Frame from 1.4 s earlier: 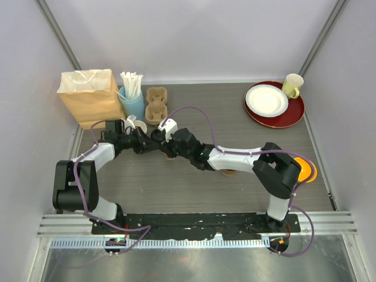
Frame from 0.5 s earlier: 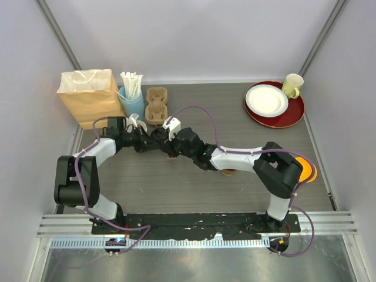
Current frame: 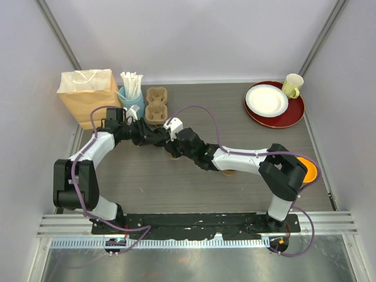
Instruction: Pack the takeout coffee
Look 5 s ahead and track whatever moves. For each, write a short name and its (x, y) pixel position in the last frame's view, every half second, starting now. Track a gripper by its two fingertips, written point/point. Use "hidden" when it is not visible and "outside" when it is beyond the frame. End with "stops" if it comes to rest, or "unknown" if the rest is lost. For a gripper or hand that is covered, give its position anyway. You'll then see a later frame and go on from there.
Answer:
brown coffee cup with black lid: (173, 147) (187, 140) (201, 132) (215, 125) (218, 125) stops
robot's left gripper: (157, 141)/(160, 139) (153, 126)/(157, 125) (142, 121)/(151, 122) (138, 120)/(148, 121) (133, 112)/(146, 115) (99, 95)/(120, 102) (101, 96)/(119, 106) (148, 94)/(158, 105) (153, 95)/(161, 107) (156, 102)/(160, 110) (158, 103)/(162, 109)
robot's right gripper: (169, 146)/(172, 143) (186, 134)/(190, 132) (207, 120)/(211, 119) (207, 122)/(217, 119) (206, 125)/(219, 119) (200, 125)/(215, 116) (189, 121)/(201, 113) (187, 110)/(199, 104) (195, 116)/(208, 110) (198, 122)/(210, 115) (198, 122)/(211, 115)

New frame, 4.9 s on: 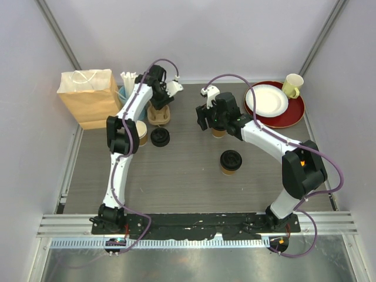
cardboard cup carrier: (157, 106) (158, 107) (159, 107) (159, 107) (159, 107) (159, 107) (159, 106) (159, 105) (159, 103) (163, 102) (169, 115)
robot's left gripper: (158, 103)/(161, 109) (159, 99)/(162, 105) (163, 107)/(168, 117) (163, 112)/(166, 121) (163, 115)/(165, 123) (163, 118)/(164, 122) (164, 119)/(164, 119) (162, 107)/(162, 107) (160, 99)/(160, 99) (163, 97)/(164, 98) (172, 112)/(172, 113)
robot's right gripper: (198, 122)/(211, 115) (198, 122)/(211, 115) (198, 122)/(211, 115) (198, 123)/(210, 116) (198, 124)/(211, 116) (198, 124)/(211, 117) (198, 124)/(210, 117) (198, 124)/(210, 117) (198, 121)/(211, 114) (200, 117)/(213, 111) (208, 111)/(223, 106)

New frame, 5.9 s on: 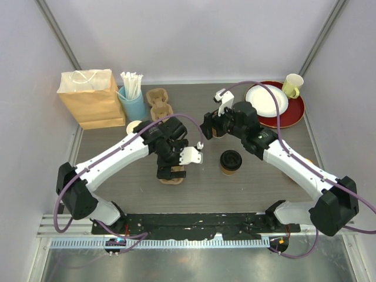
cardboard cup carrier: (171, 162) (171, 162) (171, 161) (173, 161) (175, 160) (176, 160) (177, 160) (178, 157) (200, 131) (220, 112) (227, 113)
brown paper bag: (91, 99) (91, 99) (91, 99) (91, 99) (91, 99) (91, 99) (91, 99) (84, 106) (118, 112) (150, 121) (160, 138)
robot's left gripper: (172, 158)/(170, 179) (145, 113)/(156, 132) (77, 94)/(101, 105) (81, 96)/(94, 112) (94, 82)/(100, 103) (108, 78)/(113, 100) (106, 89)/(107, 97) (100, 99)/(100, 99) (120, 84)/(120, 84) (176, 121)/(176, 121) (179, 125)/(179, 126)
robot's right gripper: (199, 128)/(213, 119) (179, 160)/(184, 145) (174, 168)/(175, 153) (175, 164)/(175, 158) (179, 163)/(180, 157) (180, 162)/(181, 157) (180, 162)/(181, 156) (181, 160)/(182, 155) (194, 132)/(197, 128) (226, 111)/(232, 108) (232, 112)/(237, 110)

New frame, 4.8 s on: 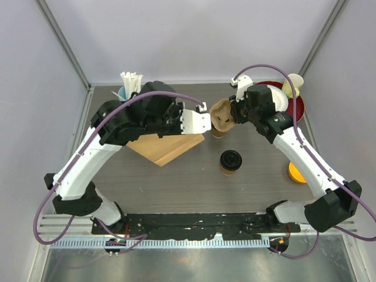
cardboard cup carrier: (227, 113) (227, 113) (227, 113) (221, 108) (213, 105) (209, 97) (211, 79) (217, 73) (190, 84) (185, 95) (178, 113)
brown paper bag: (157, 132) (167, 151) (174, 150) stops
robot's left gripper: (180, 121)/(180, 121) (188, 139)/(188, 139) (194, 129)/(195, 151) (151, 92)/(165, 119) (146, 107)/(158, 127) (154, 101)/(161, 121) (149, 88)/(157, 106) (151, 95)/(157, 111) (159, 108)/(164, 124) (160, 118)/(162, 128) (161, 136)/(161, 136)
robot's right gripper: (232, 112)/(237, 110) (232, 113)/(237, 110) (232, 113)/(237, 111) (228, 106)/(233, 104) (211, 105)/(216, 102) (209, 96)/(213, 93) (207, 71)/(213, 70) (217, 73)/(222, 73) (187, 86)/(191, 87) (183, 98)/(187, 100) (177, 116)/(182, 115)

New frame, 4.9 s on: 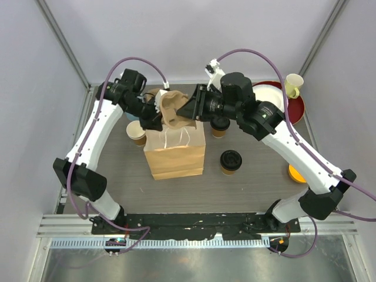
cardboard cup carrier: (179, 110) (175, 123) (177, 150) (177, 151) (181, 149) (184, 146) (184, 148) (182, 155) (183, 161) stops
brown paper bag: (175, 147) (173, 161) (178, 159) (178, 158) (180, 157) (181, 155) stops
robot's left gripper: (163, 129)/(163, 129) (156, 145)/(157, 145) (159, 142)/(159, 142) (158, 144)/(158, 144) (159, 143)/(159, 143) (161, 142)/(161, 142) (160, 143)/(160, 143) (165, 139)/(165, 140) (165, 140)/(165, 140) stops
robot's right gripper: (178, 113)/(183, 113) (176, 124)/(181, 123) (176, 149)/(180, 146) (176, 149)/(180, 145) (188, 147)/(192, 144) (187, 147)/(191, 144) (191, 147)/(196, 145) (185, 151)/(189, 148) (184, 159)/(187, 156) (180, 164)/(188, 155) (173, 163)/(187, 149)

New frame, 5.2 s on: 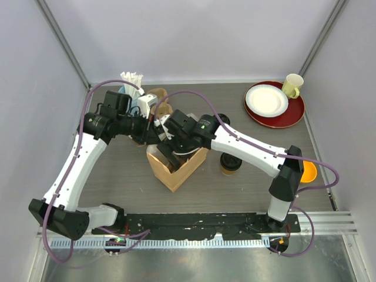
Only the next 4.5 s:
cardboard cup carrier: (182, 162) (182, 164) (182, 163) (183, 159) (183, 162) (182, 167) (181, 172) (176, 173) (171, 170) (166, 164)
brown paper bag: (178, 153) (178, 155) (180, 154) (182, 151) (181, 153) (180, 158) (178, 162) (175, 165) (172, 166) (169, 167)
robot's left gripper: (161, 141)/(161, 141) (159, 144)/(159, 145) (162, 143)/(163, 143) (163, 140)/(164, 140) (165, 136)/(165, 136) (162, 150)/(162, 150) (159, 150)/(159, 150) (156, 145)/(157, 146) (154, 150)/(154, 150) (153, 148)/(153, 149)
robot's right gripper: (173, 164)/(187, 149) (169, 160)/(183, 145) (176, 153)/(193, 139) (175, 151)/(193, 138) (168, 151)/(186, 139) (165, 112)/(183, 105) (178, 107)/(197, 103) (186, 112)/(206, 108) (194, 113)/(214, 111) (197, 118)/(218, 115)

